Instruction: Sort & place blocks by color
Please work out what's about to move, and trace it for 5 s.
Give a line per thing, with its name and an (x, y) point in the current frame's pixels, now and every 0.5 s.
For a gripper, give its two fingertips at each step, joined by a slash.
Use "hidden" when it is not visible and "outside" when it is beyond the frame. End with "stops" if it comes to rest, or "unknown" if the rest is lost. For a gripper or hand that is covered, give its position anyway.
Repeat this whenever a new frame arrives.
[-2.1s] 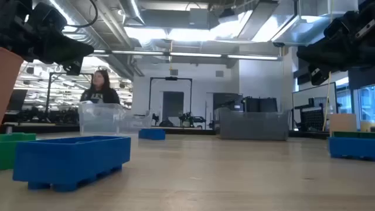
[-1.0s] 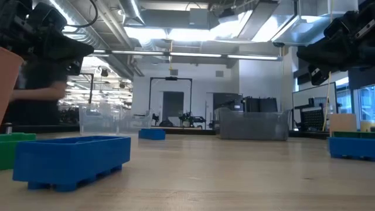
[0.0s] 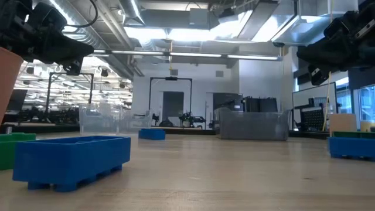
robot's right gripper: (298, 54)/(297, 55) (298, 54)/(297, 55) (298, 54)/(297, 55) (298, 54)/(297, 55) (295, 30)/(294, 31) outside (323, 17)/(330, 35) (335, 83)/(347, 90) (341, 106)/(350, 109) (341, 119)/(350, 118) (340, 120)/(350, 120)

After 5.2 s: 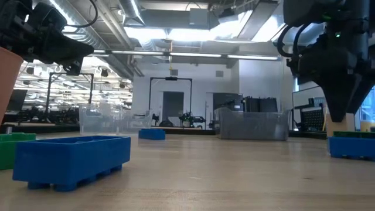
thick wooden block: (340, 128) (310, 96) (276, 60) (243, 32) (247, 82) (246, 125) (242, 127) stops
robot's left gripper: (92, 50)/(92, 50) (92, 50)/(92, 50) (92, 50)/(92, 49) (92, 50)/(92, 50) (92, 50)/(92, 50) (92, 50)/(92, 50) (92, 50)/(92, 50) (92, 49)/(92, 49) (92, 50)/(92, 50) (92, 49)/(92, 49) (96, 11)/(96, 11)
robot's right gripper: (338, 122)/(348, 122) (344, 130)/(353, 129) (312, 83)/(317, 86) (244, 33)/(249, 37) (248, 89)/(253, 90) (243, 124)/(249, 124) (236, 123)/(249, 124) (232, 98)/(243, 100) (217, 20)/(221, 36) outside outside

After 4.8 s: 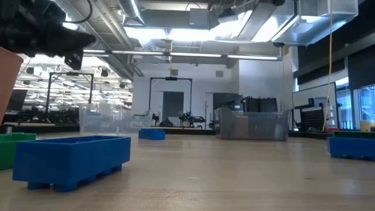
flat wooden block: hidden hidden hidden hidden hidden hidden hidden hidden hidden (104, 85) (156, 46)
robot's left gripper: (94, 36)/(94, 36) outside outside (62, 42)/(28, 24) (74, 91)/(29, 76) (48, 130)/outside (50, 145)/outside (51, 154)/(0, 164) (43, 149)/(22, 153) (106, 70)/(101, 69) (154, 53)/(154, 51)
robot's right gripper: outside outside outside outside outside outside outside outside outside outside (209, 24)/(221, 49)

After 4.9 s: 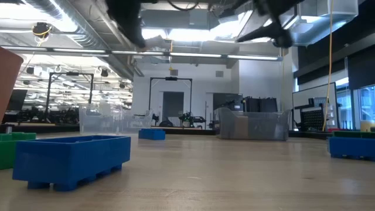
flat wooden block: (151, 43) (179, 57) (185, 52) (203, 57) (244, 61) (265, 73) (259, 108) (257, 123) (256, 125) stops
robot's left gripper: (146, 50)/(145, 48) (173, 64)/(173, 62) (180, 59)/(181, 56) (184, 55)/(185, 49) (162, 2)/outside outside outside outside stops
robot's right gripper: (222, 20)/(234, 44) (185, 39)/(198, 64) (183, 46)/(193, 66) (190, 57)/(192, 62) (258, 56)/(261, 58) (264, 68)/(267, 69) (256, 109)/(259, 109) (253, 120)/(256, 120) (253, 125)/(257, 125) stops

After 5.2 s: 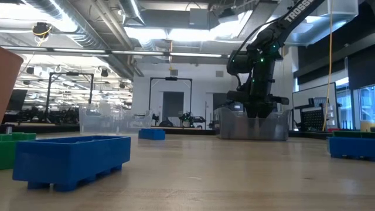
robot's right gripper: (251, 126)/(258, 126) (252, 126)/(259, 126) (248, 118)/(254, 119) (242, 94)/(247, 94) (239, 10)/(241, 18) outside outside outside outside outside outside

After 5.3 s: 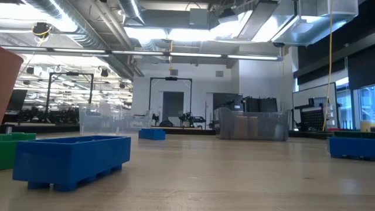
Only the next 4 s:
tan wooden block: hidden hidden hidden hidden hidden hidden (273, 64) (266, 83) (260, 103)
robot's right gripper: outside outside outside outside outside outside (253, 69)/(264, 74) (242, 85)/(260, 89) (246, 111)/(266, 116)

